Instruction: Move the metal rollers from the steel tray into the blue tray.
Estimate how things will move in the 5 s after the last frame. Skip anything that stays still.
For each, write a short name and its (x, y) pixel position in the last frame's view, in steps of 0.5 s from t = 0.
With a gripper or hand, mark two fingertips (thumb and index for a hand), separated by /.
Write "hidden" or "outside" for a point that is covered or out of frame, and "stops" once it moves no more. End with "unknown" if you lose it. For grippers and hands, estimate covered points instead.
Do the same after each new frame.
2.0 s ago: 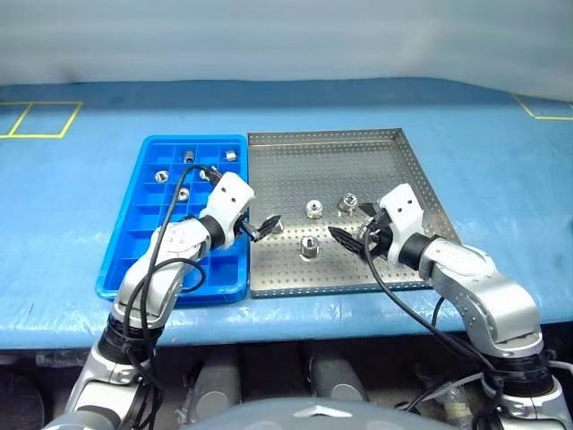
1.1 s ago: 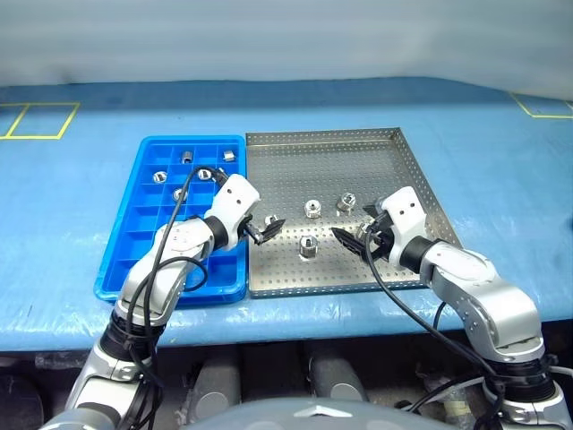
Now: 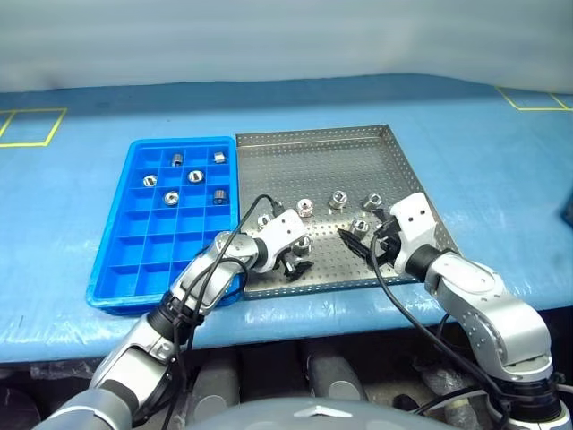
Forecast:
metal roller: (302, 245) (303, 249) (298, 245) (216, 196) (180, 209) (172, 211) (161, 215) (153, 219) (147, 222) stops
metal roller: (265, 223) (263, 223) (263, 223) (282, 223) (302, 225) (294, 225) (286, 224) (280, 224) hidden hidden (266, 214)
metal roller: (304, 208) (304, 208) (304, 208) (322, 211) (342, 213) (335, 212) (326, 211) (319, 210) (312, 210) stops
metal roller: (338, 200) (337, 199) (337, 199) (356, 205) (381, 214) (372, 211) (361, 207) (353, 205) (346, 203) stops
metal roller: (372, 202) (370, 202) (370, 202) (392, 211) (415, 223) (407, 218) (397, 213) (388, 209) (380, 207) stops
left gripper: (294, 239)/(313, 263) (300, 243)/(314, 260) (295, 238)/(309, 251) (207, 194)/(226, 197) (171, 205)/(192, 207) (206, 205)/(230, 211) (250, 207)/(274, 219) (276, 212)/(299, 227) (276, 218)/(296, 235) (274, 212)/(290, 225) (269, 205)/(286, 216)
right gripper: (338, 229)/(372, 210) (335, 230)/(368, 211) (326, 237)/(357, 217) (295, 253)/(315, 221) (286, 252)/(307, 221) (294, 254)/(317, 225) (303, 253)/(327, 226) (310, 251)/(336, 226) (309, 247)/(337, 223) (308, 243)/(337, 221) (300, 242)/(329, 218)

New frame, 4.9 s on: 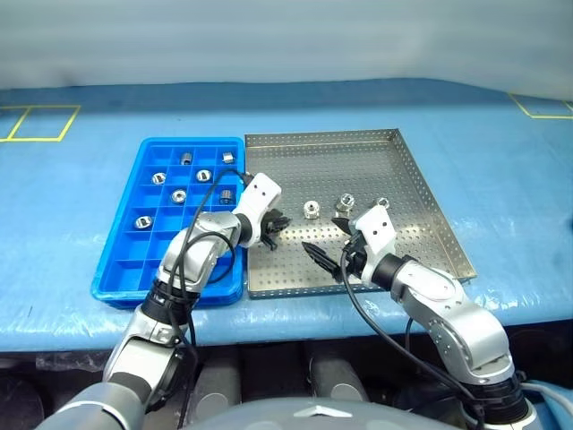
metal roller: (143, 223) (148, 221) (169, 211) (185, 205) (165, 213) (140, 225) (120, 238) (104, 248) (102, 249) (102, 249) hidden
metal roller: (271, 219) (245, 197) hidden hidden hidden (124, 277) (107, 292) (93, 305) (91, 305) (91, 305) hidden
metal roller: (312, 210) (315, 210) (333, 214) (348, 217) (332, 213) (311, 210) hidden hidden hidden hidden hidden
metal roller: (345, 203) (349, 204) (369, 211) (386, 218) (367, 211) (344, 202) hidden hidden hidden (307, 195) (341, 205)
metal roller: hidden hidden hidden hidden hidden (364, 233) (346, 226) (332, 221) (330, 221) (330, 221) hidden
metal roller: (380, 206) (383, 208) (404, 219) (422, 227) (403, 218) (378, 205) (358, 199) (342, 193) (339, 193) (339, 193) (376, 208)
left gripper: (274, 209)/(292, 220) (248, 190)/(264, 197) (197, 206)/(215, 210) (166, 225)/(191, 232) (247, 210)/(271, 221) (308, 198)/(332, 214) (303, 198)/(324, 214) (299, 199)/(317, 213) (296, 198)/(315, 213) (286, 195)/(301, 207) (235, 196)/(251, 203)
right gripper: (302, 242)/(331, 219) (295, 243)/(322, 218) (283, 249)/(305, 219) (279, 254)/(298, 222) (302, 257)/(326, 228) (325, 259)/(356, 234) (329, 257)/(363, 233) (333, 254)/(368, 231) (331, 255)/(366, 231) (329, 254)/(363, 229) (305, 253)/(332, 225)
white-gloved hand: outside (529, 314)/(543, 297) outside outside outside (321, 181)/(314, 174) (310, 175)/(299, 176) (306, 176)/(290, 178) (305, 175)/(295, 177) (424, 159)/(412, 159) (472, 195)/(467, 192)

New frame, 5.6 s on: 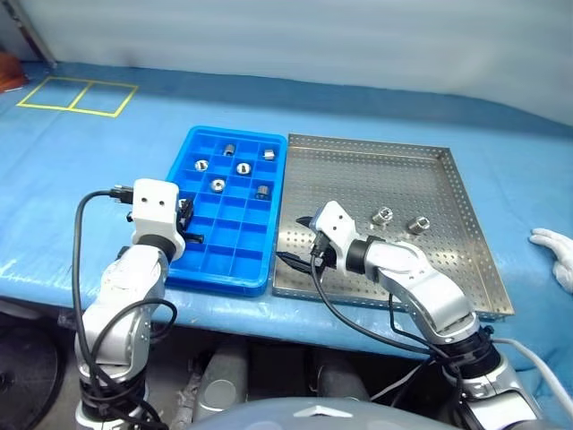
metal roller: hidden (194, 202) hidden hidden hidden (154, 219) stops
metal roller: hidden hidden hidden (157, 251) (148, 257) (140, 264) stops
metal roller: (182, 206) hidden hidden hidden hidden (174, 239) stops
metal roller: (382, 216) (393, 221) (387, 218) (379, 215) (370, 212) (360, 208) (343, 213) (311, 229) (298, 232) (289, 231) (285, 230)
metal roller: hidden hidden hidden (398, 247) (389, 243) (380, 239) stops
metal roller: (419, 226) (429, 231) (424, 228) (419, 226) hidden hidden hidden hidden hidden (393, 213) (393, 213)
left gripper: (174, 196)/(192, 199) (182, 206)/(204, 209) (192, 197)/(218, 201) (217, 200)/(242, 206) (253, 206)/(274, 218) (289, 213)/(307, 229) (297, 213)/(314, 230) (284, 209)/(302, 224) (267, 205)/(285, 218) (256, 201)/(276, 212) (250, 203)/(270, 214)
right gripper: (276, 253)/(295, 220) (278, 254)/(297, 221) (284, 254)/(304, 222) (296, 249)/(317, 220) (321, 235)/(338, 213) (346, 221)/(360, 205) (352, 216)/(367, 204) (344, 220)/(363, 208) (326, 222)/(345, 210) (297, 227)/(318, 214) (284, 226)/(306, 213)
white-gloved hand: (529, 238)/(533, 231) (542, 250)/(546, 242) (536, 244)/(540, 236) (508, 232)/(511, 225) (452, 215)/(451, 208) (395, 198)/(391, 191) (351, 195)/(339, 188) (321, 208)/(304, 204) (412, 215)/(401, 206) (544, 277)/(533, 260) (570, 289)/(560, 271)

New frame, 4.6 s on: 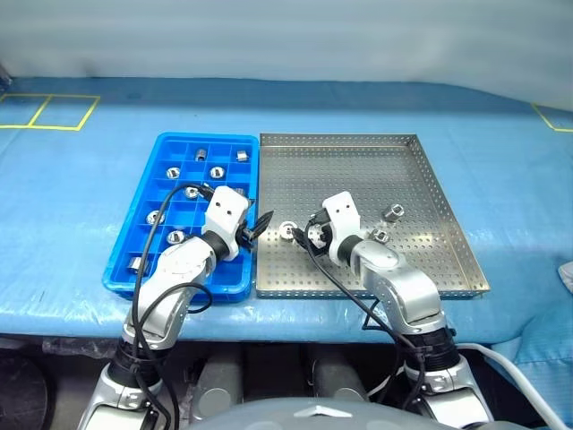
metal roller: (156, 218) (156, 218) (156, 218) (160, 216) (164, 214) (166, 213) (181, 207) (200, 200) (215, 195) (210, 197) (162, 214)
metal roller: (138, 264) (138, 264) (138, 264) (142, 262) (145, 260) (147, 258) (154, 254) hidden hidden (186, 238) (143, 260)
metal roller: (176, 238) (176, 238) (176, 238) (179, 236) hidden hidden hidden (215, 223) (228, 219) (224, 221) (181, 236)
metal roller: (287, 231) (285, 229) (289, 228) (295, 224) (297, 209) (296, 189) (262, 190) (251, 198) (262, 206) (255, 205) (211, 211)
metal roller: (378, 239) (378, 239) (378, 239) (381, 240) hidden hidden hidden (421, 266) (435, 275) (430, 274) (383, 246)
metal roller: (393, 213) (393, 213) (394, 213) (398, 215) (401, 217) (405, 218) (422, 228) (444, 242) (460, 252) (455, 249) (421, 224)
left gripper: (254, 200)/(274, 211) (249, 203)/(269, 214) (244, 202)/(265, 213) (241, 204)/(262, 213) (236, 205)/(257, 214) (229, 206)/(250, 216) (211, 219)/(235, 228) (206, 226)/(230, 234) (218, 224)/(241, 233) (253, 209)/(274, 220) (292, 197)/(310, 211)
right gripper: (291, 228)/(312, 215) (281, 227)/(304, 213) (268, 229)/(290, 214) (282, 225)/(298, 214) (285, 211)/(301, 201) (280, 191)/(298, 181) (249, 192)/(267, 181) (236, 200)/(255, 187) (243, 199)/(264, 181) (290, 187)/(311, 170) (352, 216)/(372, 206)
white-gloved hand: (570, 289)/(560, 271) (570, 289)/(560, 271) (570, 289)/(560, 271) (571, 291)/(564, 275) outside outside outside outside outside outside (462, 202)/(433, 195)

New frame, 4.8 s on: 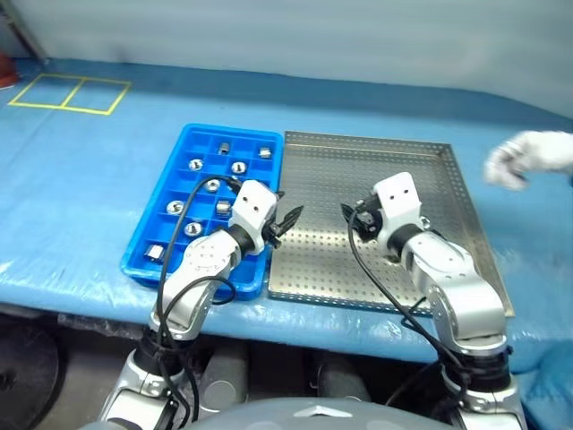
metal roller: (176, 208) (141, 224) (142, 224) (146, 222) (150, 220) (153, 218) (162, 214) (189, 204) (208, 198) (218, 195) (218, 195)
metal roller: (155, 252) (125, 272) (126, 271) (130, 269) (133, 267) (136, 265) (138, 262) hidden (184, 238) (194, 234) (194, 234)
metal roller: (193, 230) (163, 245) (164, 245) (167, 242) (171, 240) (174, 239) (182, 235) (206, 226) (222, 222) (232, 219) (231, 219)
metal roller: (224, 208) (192, 217) (192, 217) (196, 216) (200, 215) (202, 214) hidden (235, 207) (252, 205) (263, 203) (262, 203)
metal roller: (395, 254) (364, 235) (315, 228) (321, 231) (326, 234) (328, 229) (306, 206) (259, 219) (242, 237) (241, 240) (245, 251)
metal roller: (421, 224) hidden hidden hidden hidden (391, 213) (401, 218) (430, 234) (452, 249) (464, 260) (463, 261)
left gripper: (285, 193)/(304, 206) (304, 204)/(321, 219) (296, 209)/(313, 224) (282, 204)/(300, 218) (267, 200)/(286, 213) (254, 194)/(274, 207) (219, 191)/(243, 204) (169, 203)/(197, 216) (146, 232)/(172, 243) (150, 229)/(177, 241) (161, 224)/(187, 236)
right gripper: (341, 203)/(364, 195) (368, 236)/(384, 221) (354, 234)/(372, 222) (339, 234)/(357, 223) (324, 235)/(342, 224) (313, 229)/(332, 219) (291, 209)/(314, 199) (247, 226)/(267, 212) (230, 246)/(250, 229) stops
white-gloved hand: (522, 186)/(488, 178) (372, 227)/(351, 219) (316, 237)/(304, 225) outside outside outside outside outside outside outside outside

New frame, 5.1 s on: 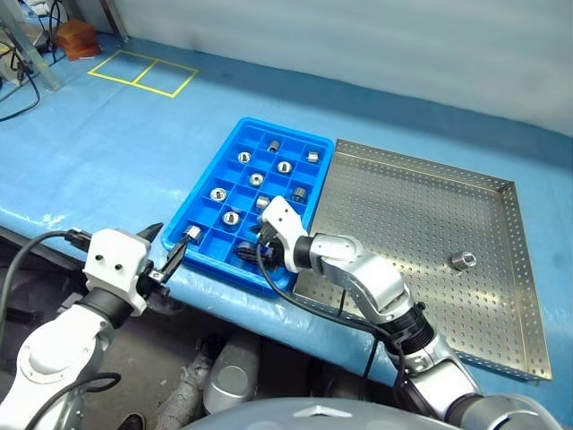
metal roller: (218, 195) (218, 195) (153, 219) (140, 224) (141, 224) (142, 224) (143, 222) (143, 222) (149, 219) (158, 215) (167, 210)
metal roller: (193, 234) hidden (134, 266) (123, 272) (124, 272) (124, 272) (126, 271) (126, 271) (128, 269) hidden hidden
metal roller: (231, 219) (231, 219) (173, 240) (160, 245) (162, 245) (162, 244) (164, 243) (164, 243) (166, 242) hidden hidden
metal roller: (262, 203) (262, 204) (203, 215) (190, 218) (191, 218) (192, 217) (193, 217) (193, 217) (198, 216) (207, 213) (215, 210)
metal roller: (245, 254) (244, 256) hidden hidden hidden (187, 273) (188, 272) (187, 272) hidden hidden (207, 265)
metal roller: (463, 261) (462, 260) hidden hidden (379, 211) (379, 210) (371, 209) (352, 198) (312, 194) (283, 207) (254, 220)
left gripper: (163, 223)/(189, 236) (225, 214)/(247, 229) (305, 189)/(324, 204) (304, 200)/(321, 215) (304, 205)/(323, 219) (307, 207)/(325, 223) (307, 208)/(325, 223) (301, 205)/(319, 221) (272, 202)/(292, 218) (233, 210)/(254, 226) (194, 219)/(215, 233)
right gripper: (234, 250)/(251, 228) (266, 217)/(288, 194) (339, 211)/(355, 202) (343, 217)/(359, 205) (358, 203)/(379, 194) (364, 203)/(386, 199) (357, 205)/(377, 200) (340, 198)/(358, 190) (298, 198)/(318, 187) (269, 212)/(290, 200) (241, 227)/(262, 213)

